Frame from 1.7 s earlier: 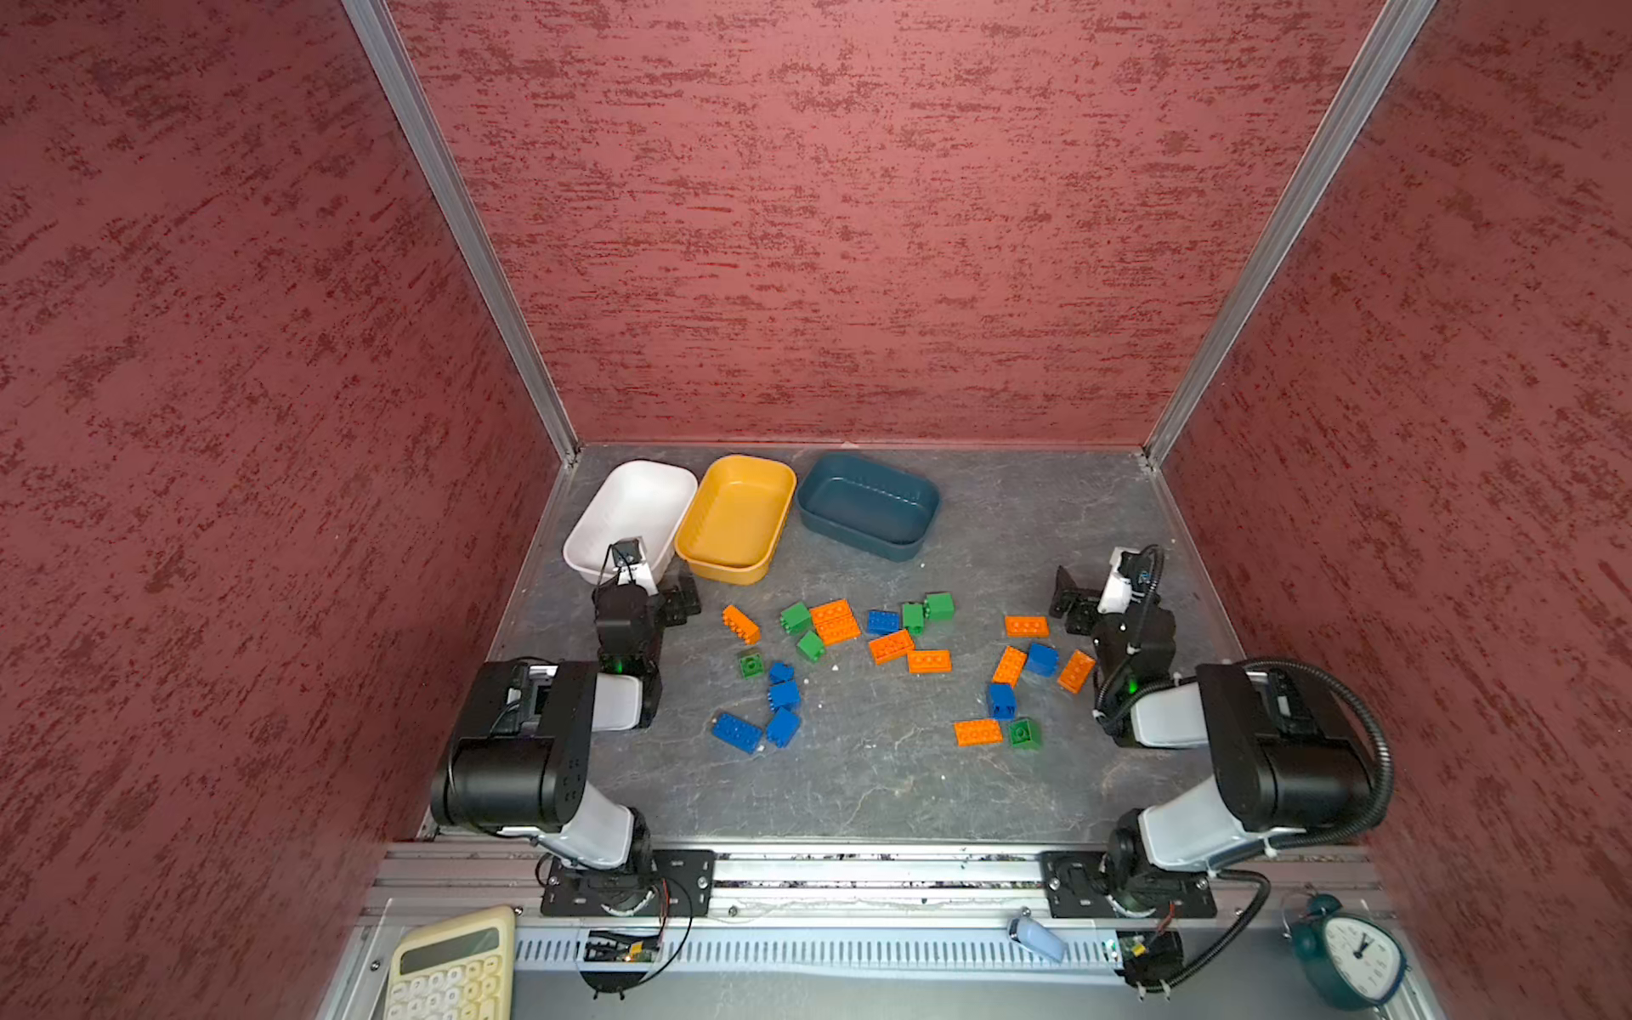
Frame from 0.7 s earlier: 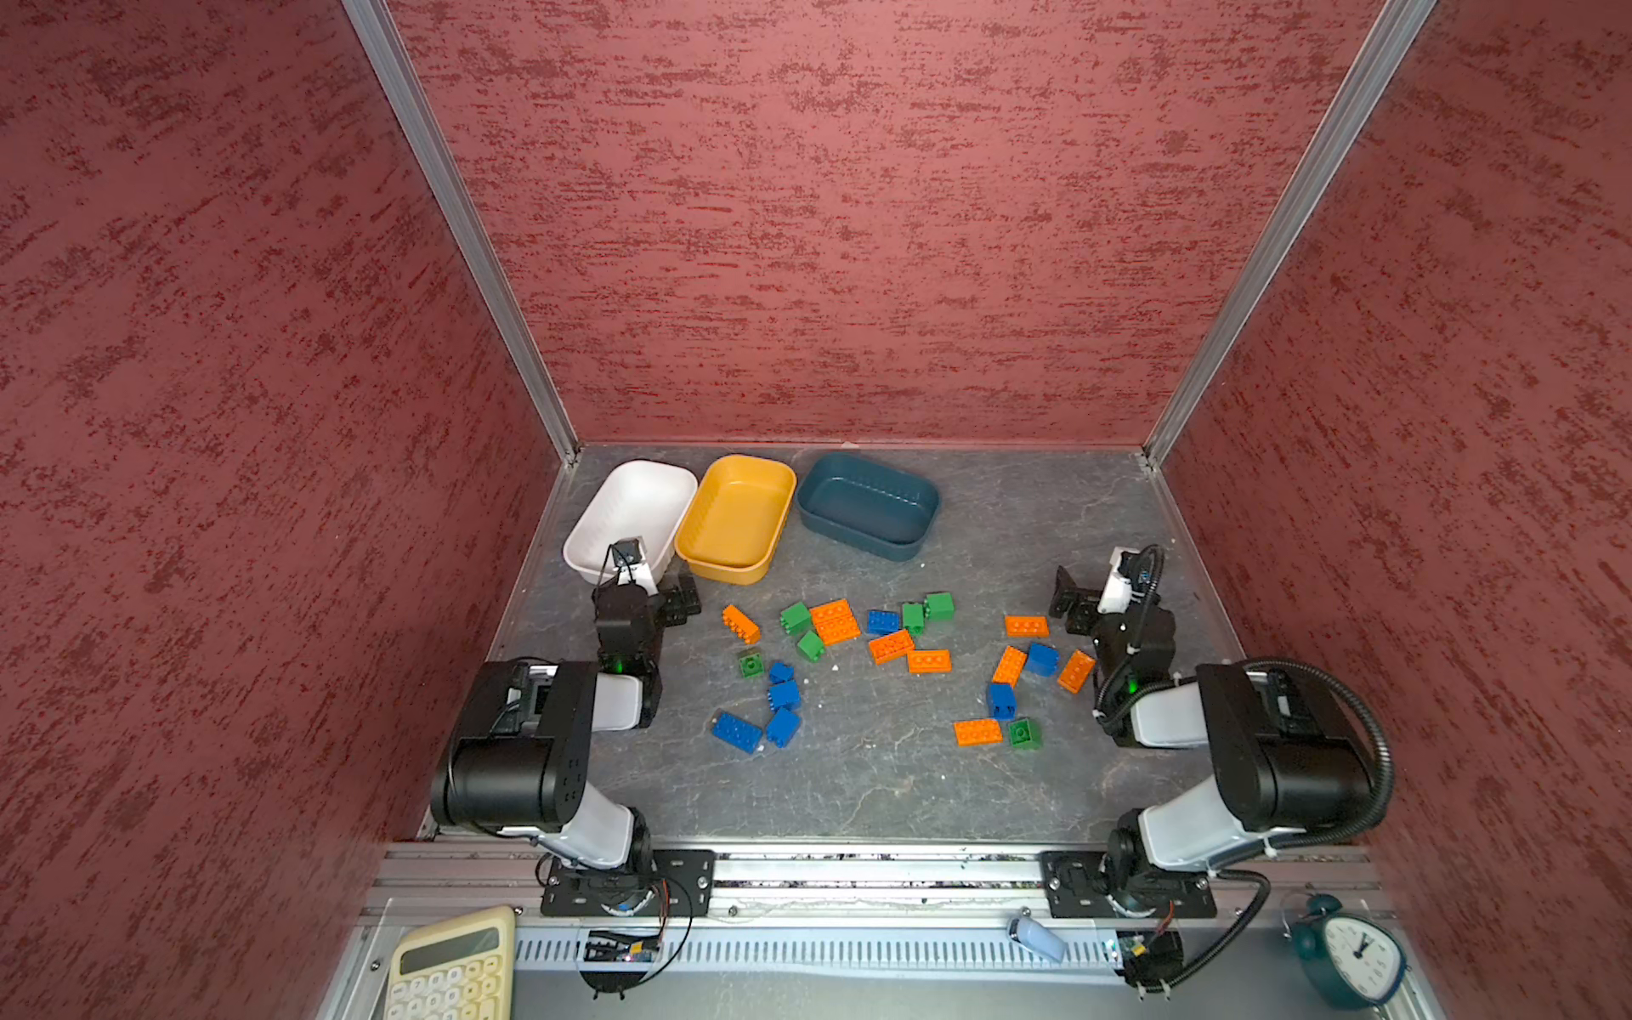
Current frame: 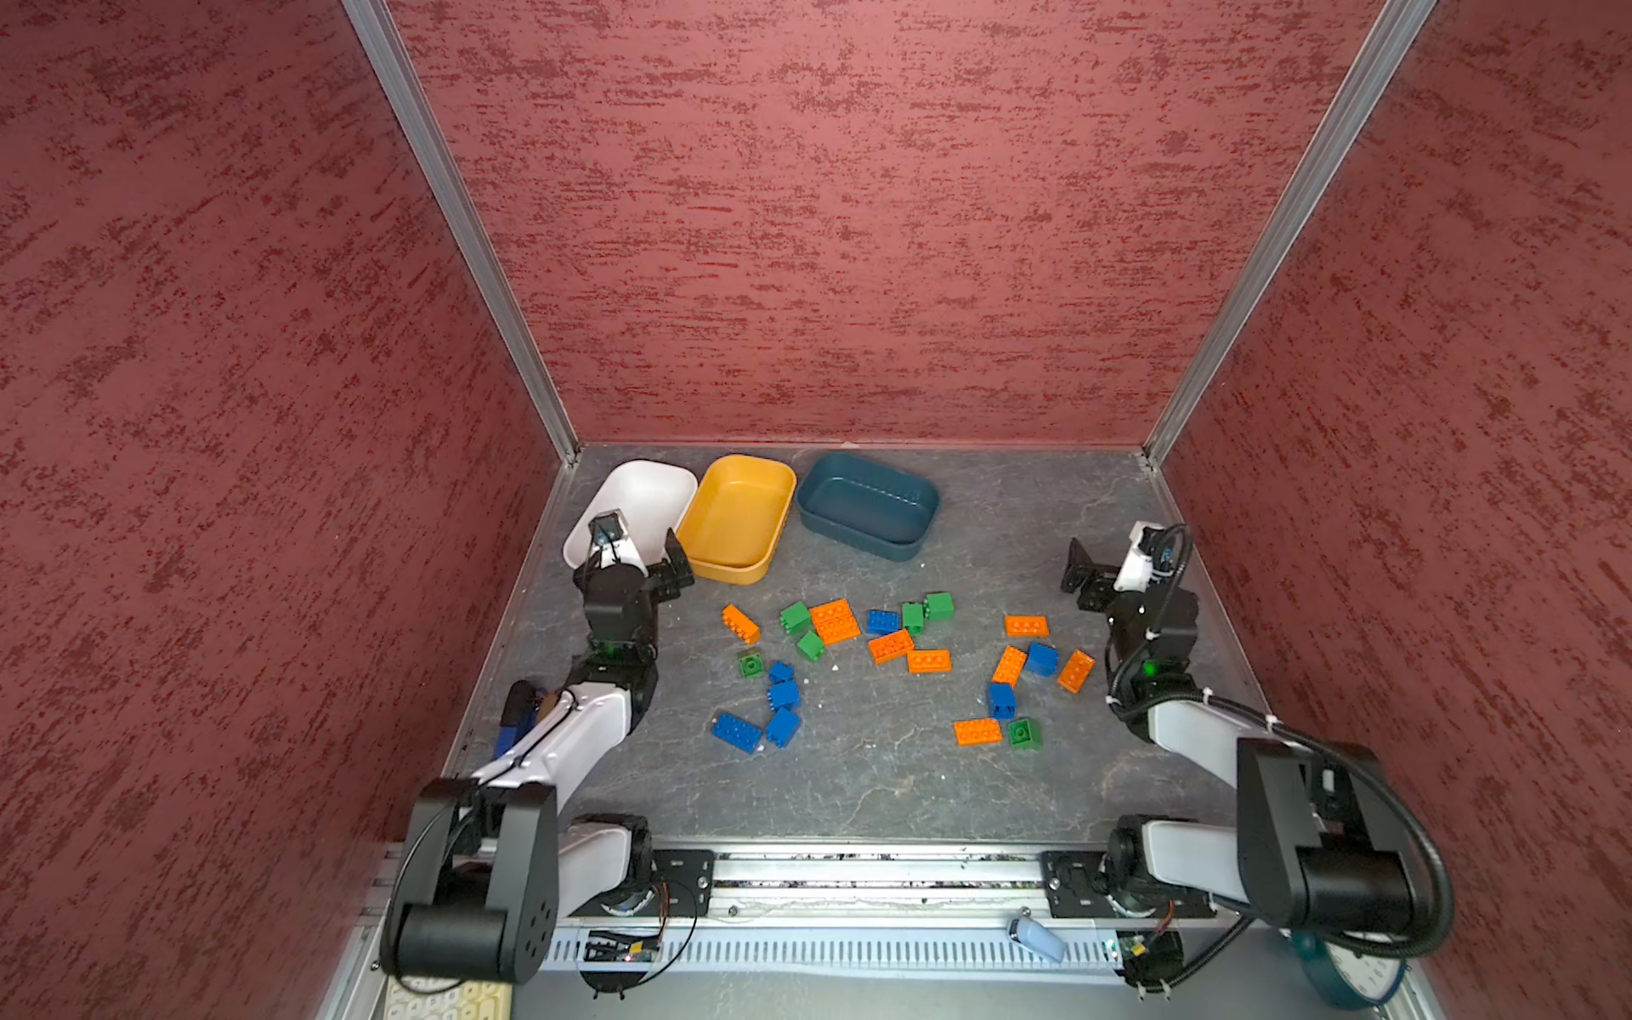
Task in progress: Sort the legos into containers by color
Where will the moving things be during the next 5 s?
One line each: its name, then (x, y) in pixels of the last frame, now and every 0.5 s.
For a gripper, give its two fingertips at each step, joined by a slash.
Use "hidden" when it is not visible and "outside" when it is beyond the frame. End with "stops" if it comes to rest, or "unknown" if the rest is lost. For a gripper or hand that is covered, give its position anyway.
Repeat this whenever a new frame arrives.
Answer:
long orange brick: (739, 622) (739, 622) (741, 625) (741, 635) hidden hidden (616, 534) (609, 551) stops
robot's left gripper: (607, 550)/(671, 533) (673, 570)/(733, 543) (706, 624)/(747, 602) (733, 629)/(748, 621) (700, 614)/(712, 606) (599, 540)/(611, 531) (607, 518)/(618, 510) (625, 534)/(677, 506) (730, 591)/(784, 572) (769, 617)/(812, 603) (783, 621)/(813, 613)
robot's right gripper: (1074, 541)/(1136, 550) (1066, 519)/(1116, 540) (1061, 515)/(1108, 537) (1062, 515)/(1110, 537) (1061, 508)/(1109, 531) (1061, 508)/(1101, 535) (1049, 509)/(1089, 534) (997, 524)/(1040, 544) (915, 555)/(962, 567) stops

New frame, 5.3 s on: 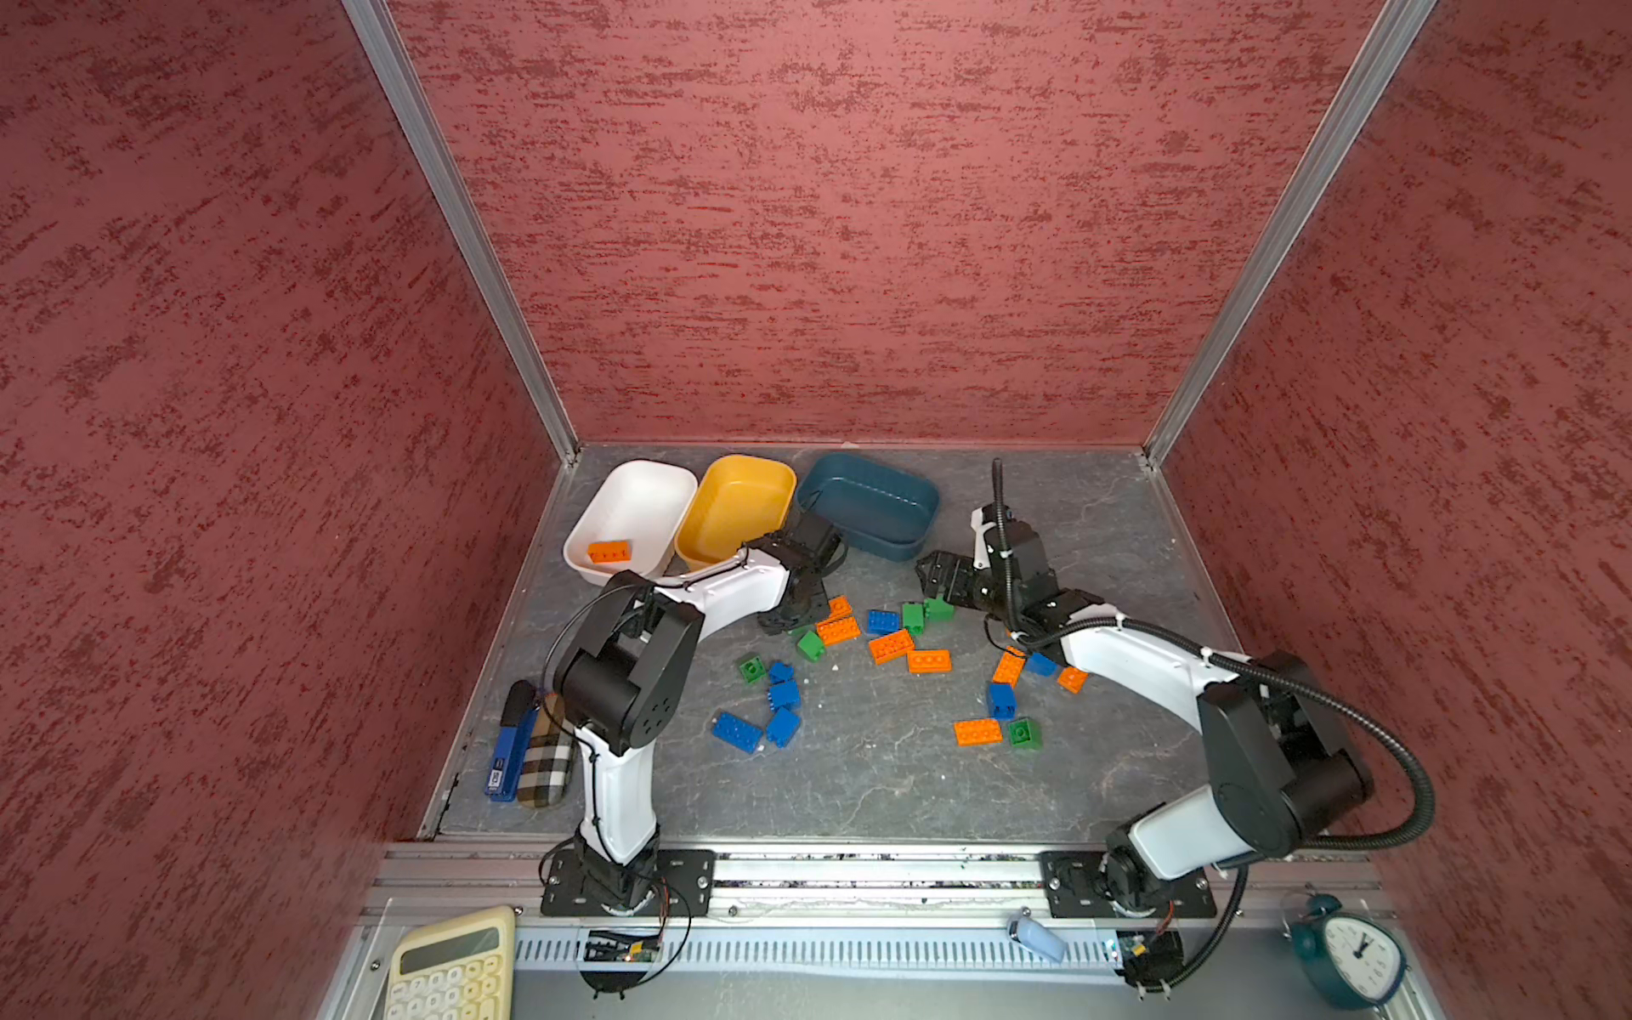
small green brick: (938, 604) (938, 604) (938, 604) (938, 604) (938, 604) hidden hidden hidden hidden (900, 566) (855, 542)
robot's left gripper: (782, 621)/(810, 612) (774, 628)/(806, 619) (766, 628)/(804, 615) (770, 625)/(803, 612) (767, 626)/(792, 617) (726, 533)/(749, 521) (721, 514)/(755, 498) (704, 525)/(757, 500) (699, 541)/(753, 515) (685, 555)/(740, 528) (671, 591)/(728, 561)
robot's right gripper: (918, 565)/(967, 576) (914, 565)/(963, 575) (913, 567)/(963, 577) (911, 561)/(962, 570) (911, 563)/(962, 571) (910, 564)/(962, 572) (920, 586)/(968, 592) (926, 604)/(960, 608) (925, 601)/(949, 602) (916, 580)/(940, 580) (844, 532)/(863, 531)

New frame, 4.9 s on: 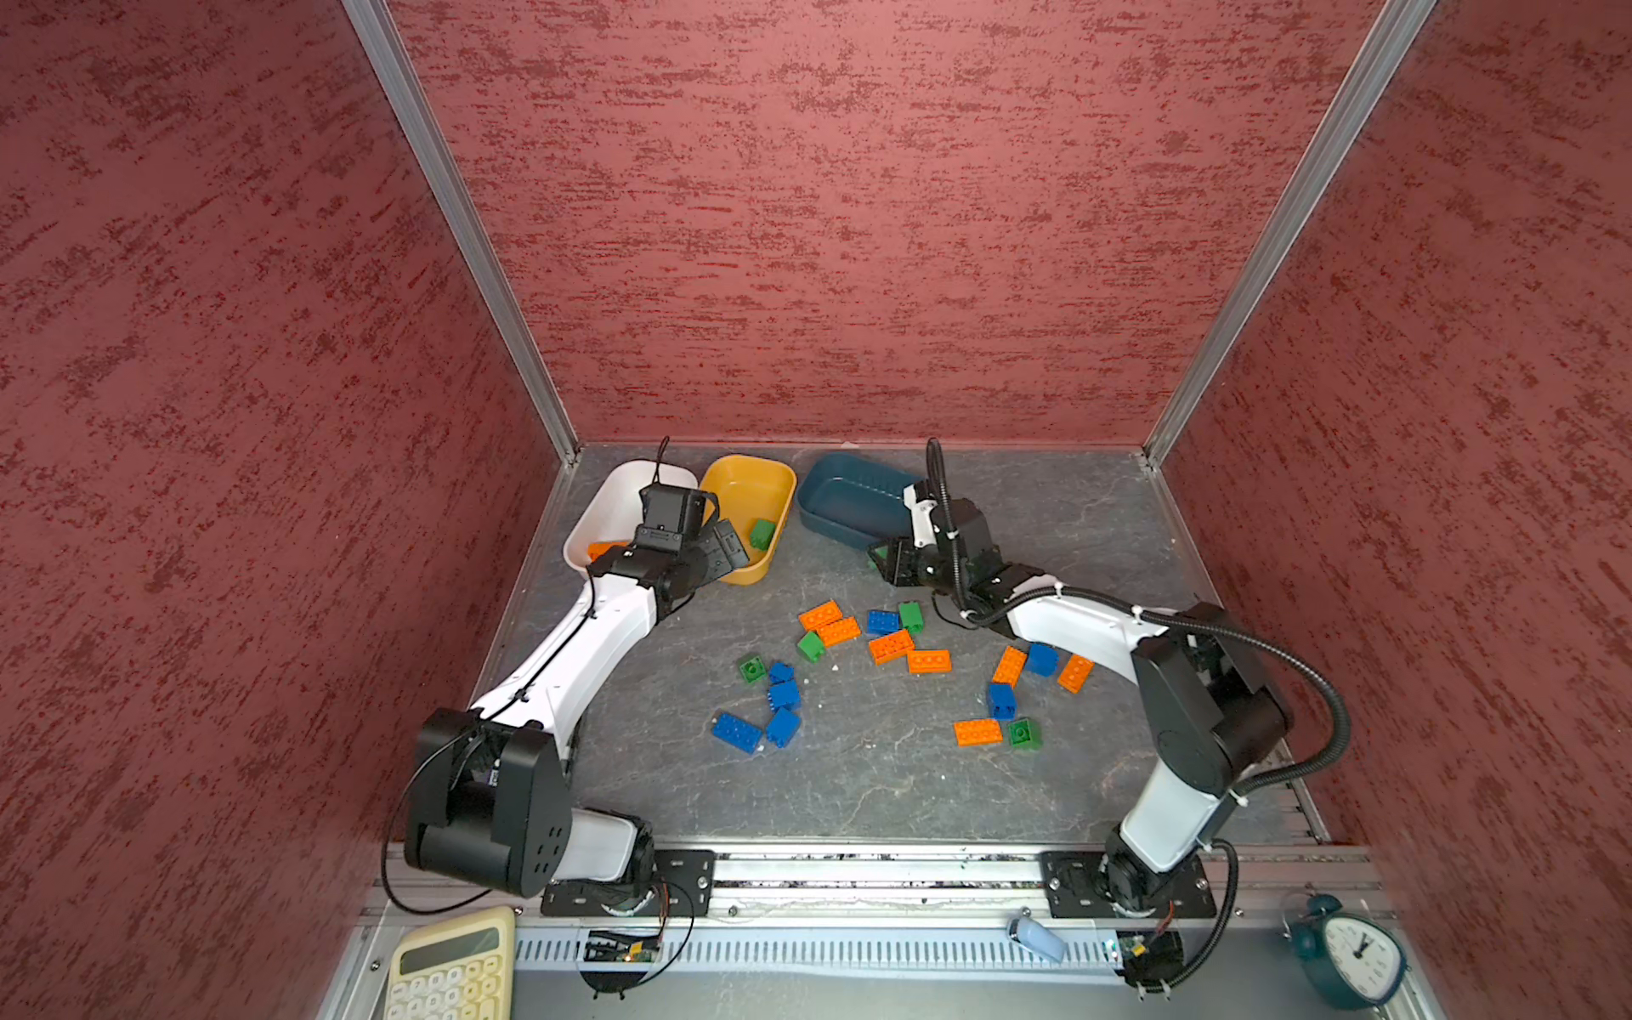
small green brick: (880, 553) (799, 525) (752, 536) (706, 546) (706, 546) (706, 546) (706, 546) (706, 546) (706, 546) hidden hidden
long blue brick: (737, 732) (737, 732) (737, 732) (737, 732) (737, 732) (737, 732) (735, 735) (732, 725) hidden hidden (862, 505)
robot's left gripper: (676, 574)/(732, 545) (669, 635)/(726, 602) (669, 685)/(725, 645) (667, 716)/(723, 671) (689, 772)/(742, 722) (714, 761)/(753, 720) (729, 750)/(748, 732) (726, 732)/(741, 716) (774, 621)/(792, 610) (841, 527)/(858, 520) (850, 489)/(872, 478)
robot's right gripper: (870, 549)/(890, 549) (775, 508)/(793, 503) (729, 522)/(761, 510) (760, 548)/(799, 532) (808, 580)/(858, 567) (820, 571)/(872, 560) (838, 573)/(892, 564) (848, 573)/(903, 567) (858, 568)/(913, 571) (903, 575)/(958, 590) (919, 577)/(974, 594)

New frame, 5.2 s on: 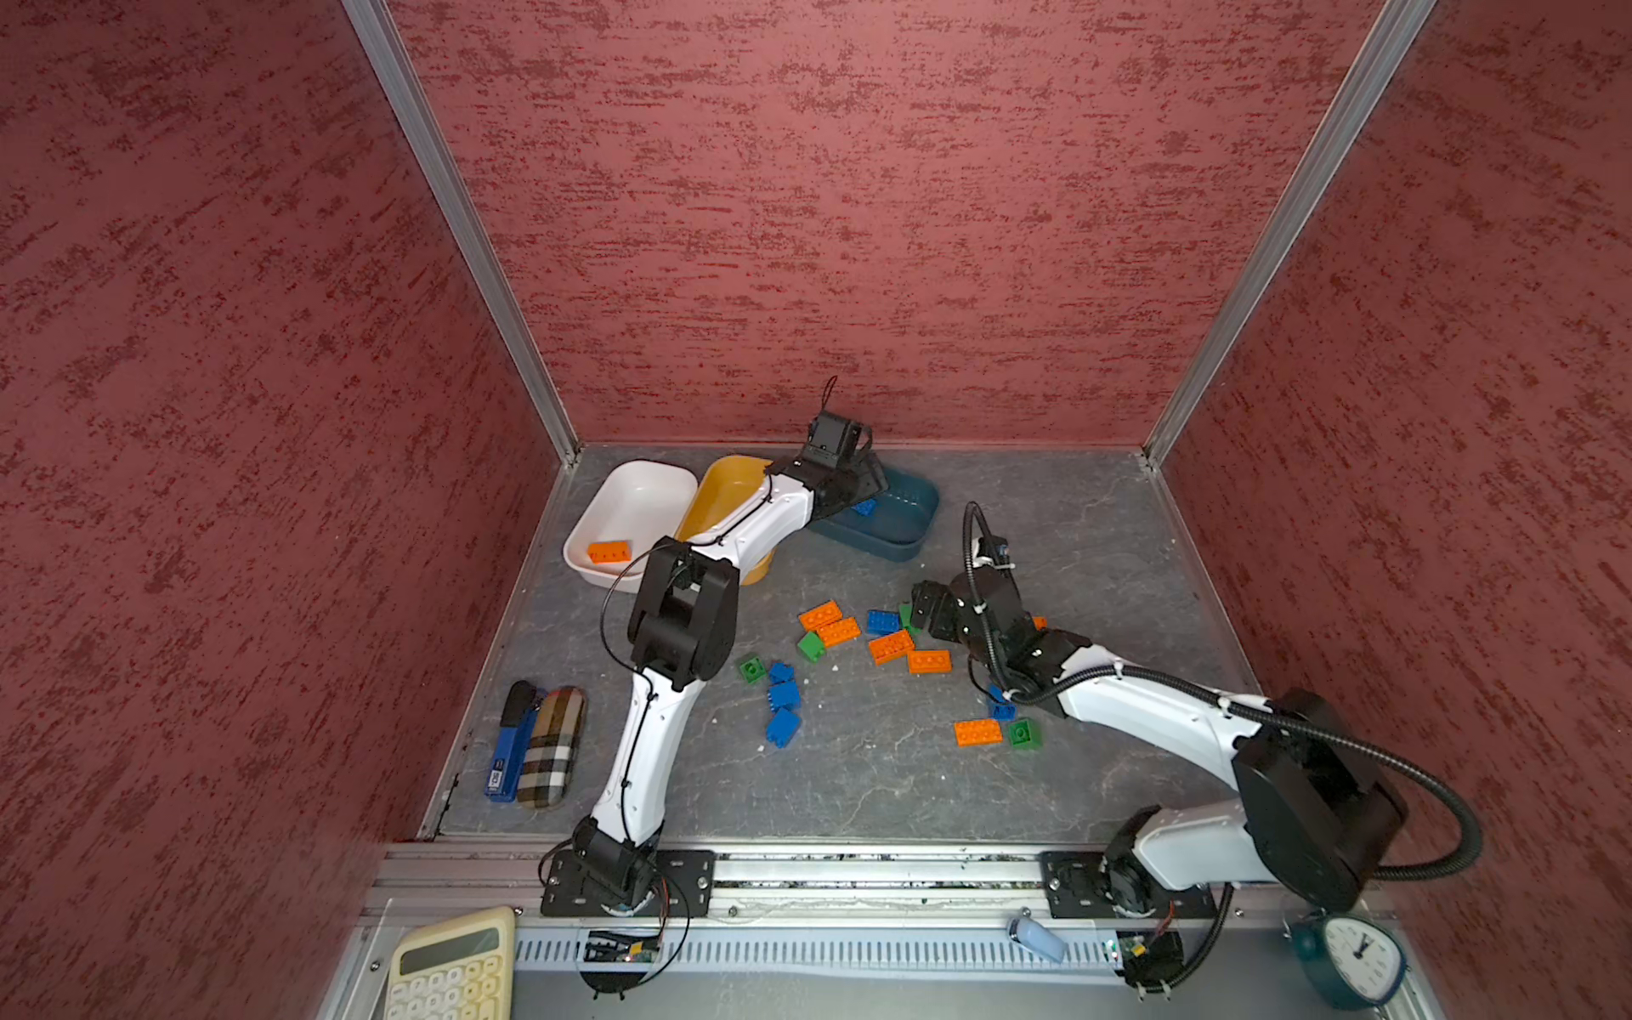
small green brick: (910, 615) (910, 615) hidden (910, 620) (910, 620) (910, 620) (910, 620) hidden hidden (867, 640) hidden
long orange brick: (890, 645) (890, 645) (890, 645) (890, 645) (890, 645) (890, 645) (890, 645) (883, 651) (852, 671) stops
blue brick: (882, 620) (882, 620) (882, 620) (882, 620) (880, 621) (878, 622) (882, 621) (856, 635) (819, 650) stops
long orange brick: (839, 630) (839, 630) (839, 630) (839, 630) (839, 630) (839, 630) (838, 630) (829, 632) hidden (788, 632) (788, 632)
robot's left gripper: (844, 494)/(883, 476) (834, 498)/(885, 478) (808, 560)/(865, 547) (882, 596)/(928, 598) (908, 604)/(943, 613) (882, 612)/(921, 617) (901, 606)/(926, 609) (877, 632)/(899, 636) (853, 630)/(896, 637) (851, 626)/(891, 632) (856, 634)/(875, 638)
robot's right gripper: (916, 588)/(972, 601) (907, 615)/(955, 618) (911, 607)/(966, 616) (1002, 600)/(1054, 632) (1009, 600)/(1060, 632) (1005, 601)/(1056, 631) (1004, 601)/(1055, 631) (1002, 602)/(1052, 632) (988, 598)/(1037, 626) (988, 595)/(1037, 623) (963, 594)/(1013, 615)

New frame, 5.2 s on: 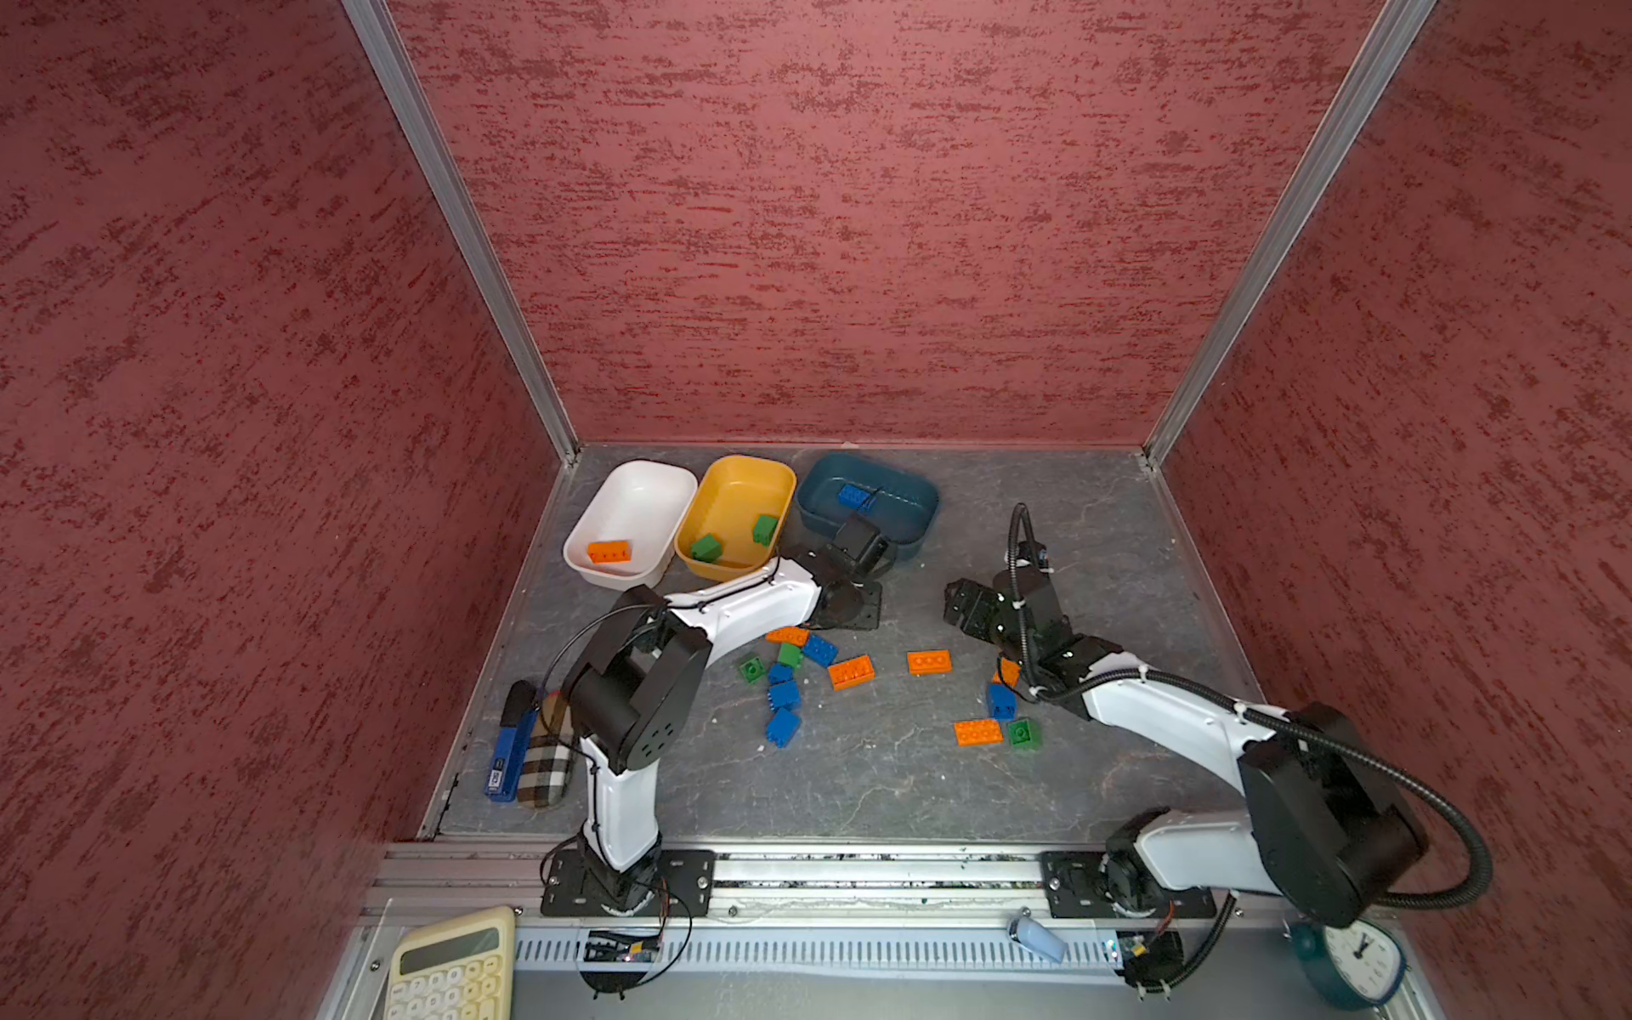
long orange brick: (852, 671) (852, 671) (852, 671) (852, 671) hidden hidden hidden (841, 636) (822, 640) hidden hidden
robot's left gripper: (848, 612)/(867, 614) (779, 542)/(797, 536) (728, 528)/(754, 512) (715, 540)/(767, 513) (700, 558)/(752, 529) (697, 565)/(750, 535) (719, 573)/(775, 553) (782, 611)/(828, 605) (811, 632)/(836, 631) (824, 621)/(833, 621) (736, 564)/(748, 560)
robot's right gripper: (949, 588)/(998, 606) (914, 583)/(960, 596) (868, 599)/(915, 603) (846, 643)/(894, 632) (823, 686)/(868, 661) (831, 685)/(870, 661) (847, 669)/(881, 646) (824, 650)/(850, 617) (807, 652)/(828, 613) (802, 657)/(829, 608) (824, 636)/(871, 593)

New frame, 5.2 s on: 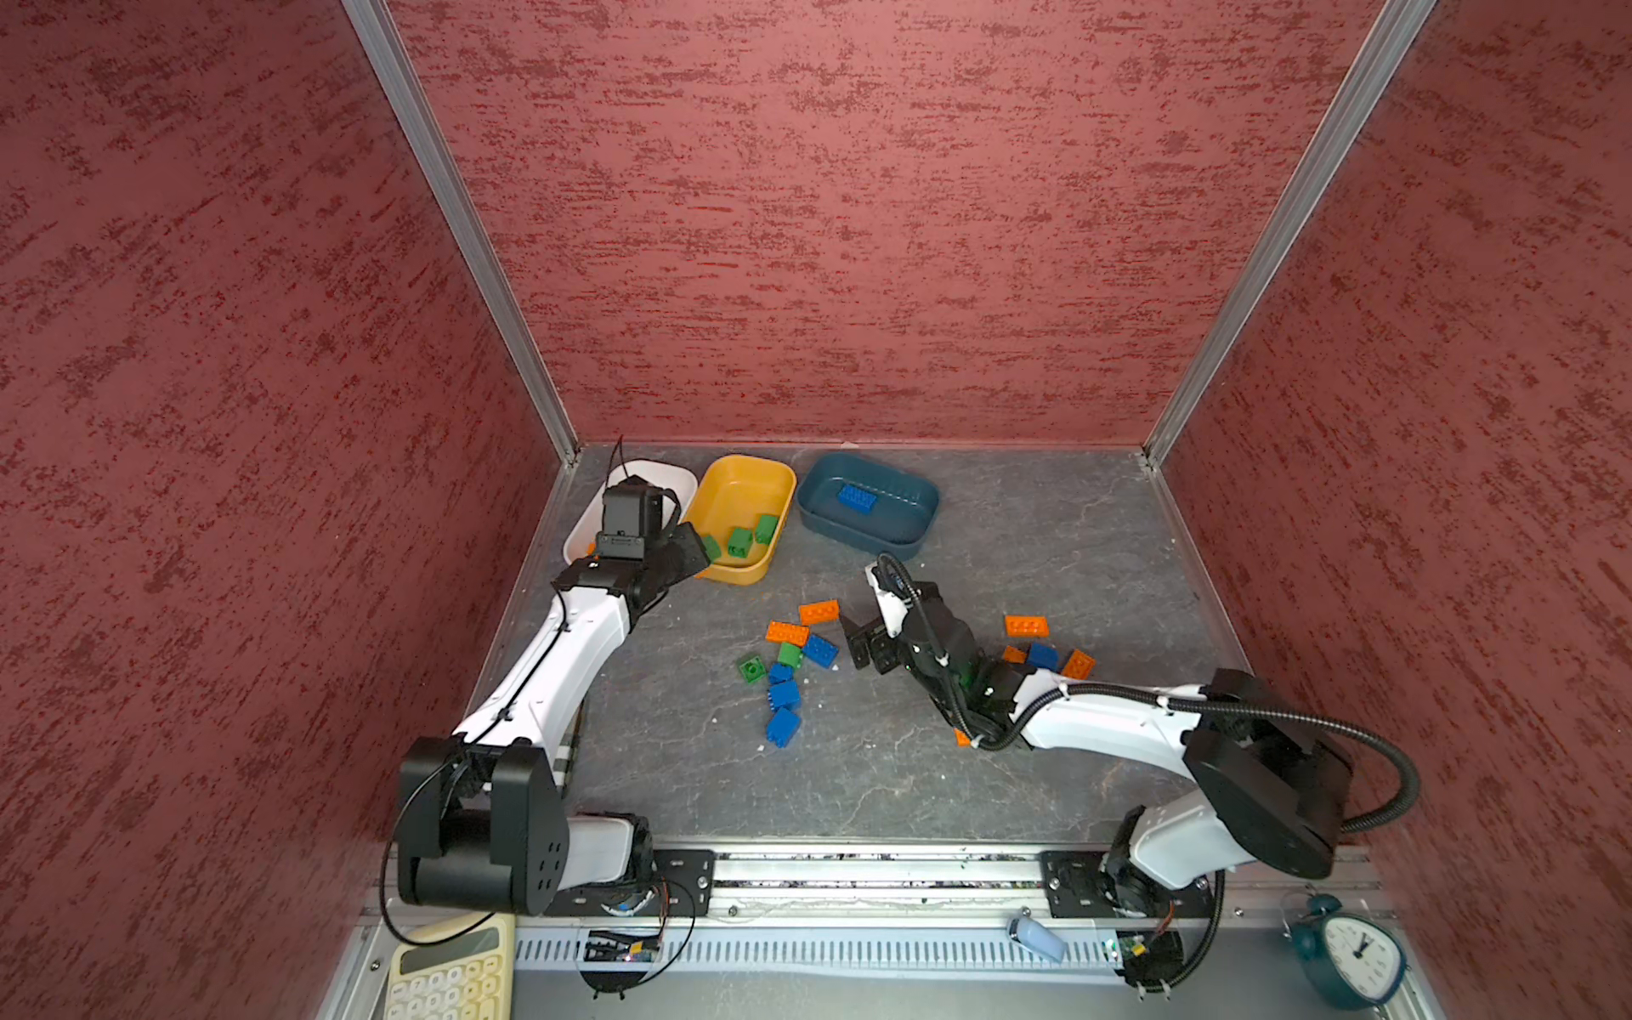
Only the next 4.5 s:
blue brick: (1040, 658) (1040, 658) (1040, 658) hidden hidden (1040, 658) hidden hidden hidden (918, 525)
robot's left gripper: (686, 552)/(699, 546) (629, 541)/(640, 533) (619, 537)/(652, 516) (622, 537)/(669, 503) (680, 526)/(732, 495) (674, 546)/(728, 515) (674, 548)/(727, 516) (675, 550)/(728, 518) (708, 549)/(763, 525) (749, 546)/(803, 534)
robot's right gripper: (842, 616)/(897, 585) (865, 610)/(924, 589) (881, 608)/(942, 595) (903, 594)/(965, 593) (965, 581)/(1024, 598) (1001, 626)/(1056, 644) (1026, 647)/(1057, 659) (1026, 645)/(1053, 655) (1007, 596)/(1031, 603) (919, 516)/(938, 519)

